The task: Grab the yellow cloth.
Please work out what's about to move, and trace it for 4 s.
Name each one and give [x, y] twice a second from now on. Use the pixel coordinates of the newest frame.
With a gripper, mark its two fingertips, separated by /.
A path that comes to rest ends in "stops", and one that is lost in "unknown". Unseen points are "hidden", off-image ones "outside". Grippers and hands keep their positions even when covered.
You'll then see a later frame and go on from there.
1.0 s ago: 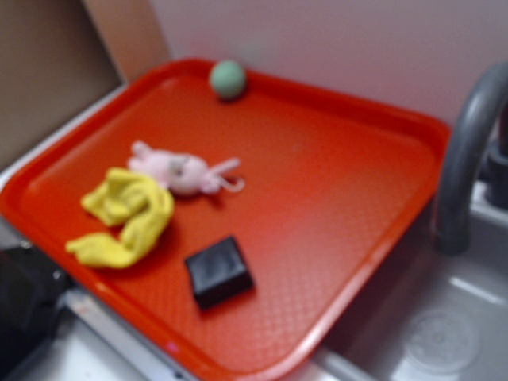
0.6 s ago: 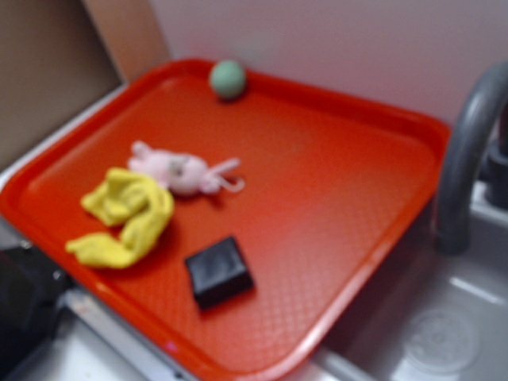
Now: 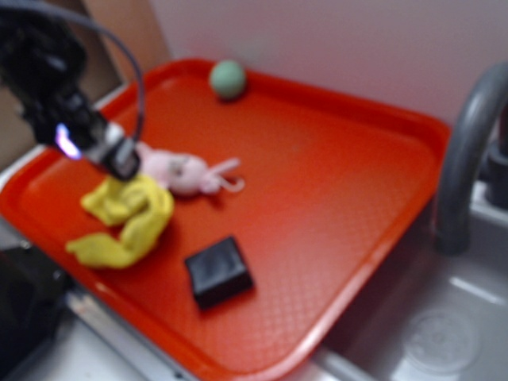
yellow cloth: [128, 220] [132, 223] [136, 226] [137, 227] [136, 225] [136, 225] [129, 220] [112, 208] [94, 195]
black robot gripper: [76, 159]/[128, 177] [81, 177]/[121, 193] [85, 196]/[115, 208] [85, 181]/[118, 189] [82, 145]/[127, 146] [99, 186]/[166, 179] [96, 180]/[155, 175] [89, 166]/[128, 164] [83, 152]/[102, 152]

